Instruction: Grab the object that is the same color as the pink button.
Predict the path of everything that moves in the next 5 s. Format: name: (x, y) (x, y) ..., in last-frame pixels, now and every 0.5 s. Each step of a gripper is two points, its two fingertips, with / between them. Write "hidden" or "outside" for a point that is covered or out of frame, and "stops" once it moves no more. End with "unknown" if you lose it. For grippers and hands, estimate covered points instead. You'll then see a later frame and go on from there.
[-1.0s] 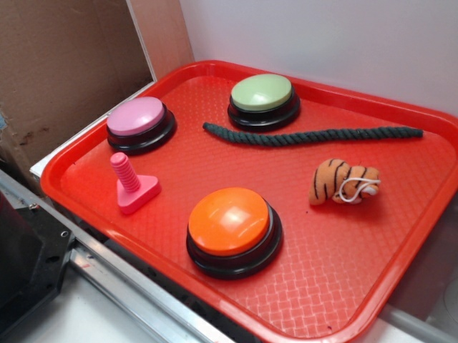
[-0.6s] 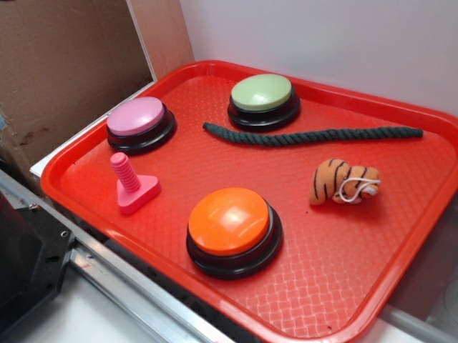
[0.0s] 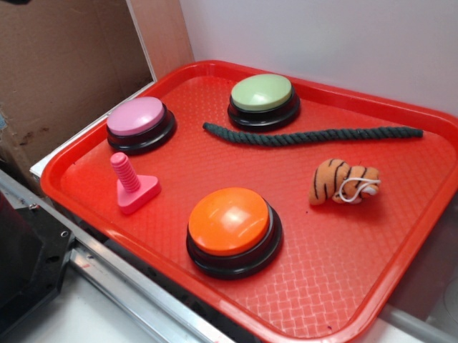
pink toy bolt: (133, 186) (133, 186) (133, 186) (133, 186) (133, 186) (133, 186) (133, 186) (131, 185) (124, 181) (84, 114) (26, 9)
robot's right gripper: outside (20, 35)/(48, 50) (46, 66)/(72, 84) (42, 71)/(68, 90) (67, 120)/(90, 140) (80, 125)/(100, 147) (111, 138)/(129, 164) (123, 161)/(139, 186) (112, 175)/(124, 190) (83, 114)/(96, 124) outside/(19, 1)

